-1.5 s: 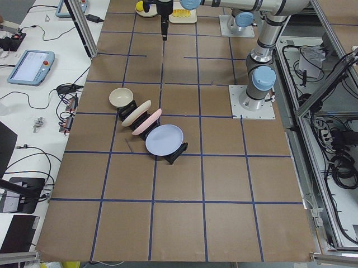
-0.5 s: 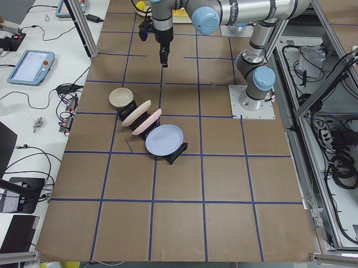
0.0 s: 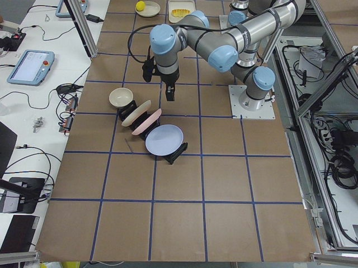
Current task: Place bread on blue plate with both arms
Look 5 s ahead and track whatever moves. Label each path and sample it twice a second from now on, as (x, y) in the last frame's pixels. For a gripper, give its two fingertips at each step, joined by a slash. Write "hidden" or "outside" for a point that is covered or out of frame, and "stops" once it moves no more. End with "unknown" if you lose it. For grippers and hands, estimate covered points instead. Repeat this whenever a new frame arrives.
blue plate: (164, 140) (164, 140) (164, 140) (164, 140) (164, 140) (164, 140) (164, 139) (167, 125) (170, 107) (174, 89) (171, 67)
robot's left gripper: (173, 101)/(174, 84) (175, 135)/(177, 117) (164, 155)/(168, 137) (155, 159)/(160, 142) (155, 160)/(159, 145) (156, 157)/(159, 149) (159, 155)/(159, 154) (161, 149)/(161, 148) (167, 131)/(168, 130) (161, 101)/(162, 101) (156, 71)/(156, 70)
robot's right gripper: outside (175, 2)/outside (177, 9)/(177, 1) (178, 12)/(178, 5) (180, 15)/(180, 9) (181, 17)/(181, 10) (183, 18)/(182, 12) (182, 16)/(182, 14) (180, 11)/(179, 10) outside outside

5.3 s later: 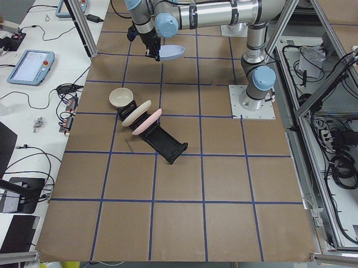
blue plate: (169, 52) (168, 46) (166, 46) (163, 49) (160, 53) stops
yellow bread: hidden hidden hidden hidden (167, 2) (166, 10) (163, 22) (161, 34) (159, 42) (159, 49) (158, 52)
robot's left gripper: (159, 61)/(159, 61) (159, 55)/(160, 55) (159, 54)/(160, 53) (157, 56)/(157, 56) (154, 59)/(155, 56) (153, 60)/(155, 50) (159, 50)/(162, 39) (166, 44)/(169, 33) (163, 42)/(165, 30) stops
robot's right gripper: outside outside outside outside (169, 6)/(169, 5) (169, 11)/(169, 10) (167, 27)/(168, 26) (164, 39)/(164, 38) (159, 48)/(159, 46) (159, 54)/(159, 53) (160, 56)/(160, 52)

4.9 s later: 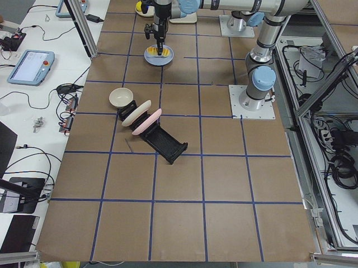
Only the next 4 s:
robot's right gripper: (160, 56)/(160, 52) (161, 57)/(159, 48) (155, 43)/(154, 34) (148, 20)/(148, 11) outside outside outside outside outside

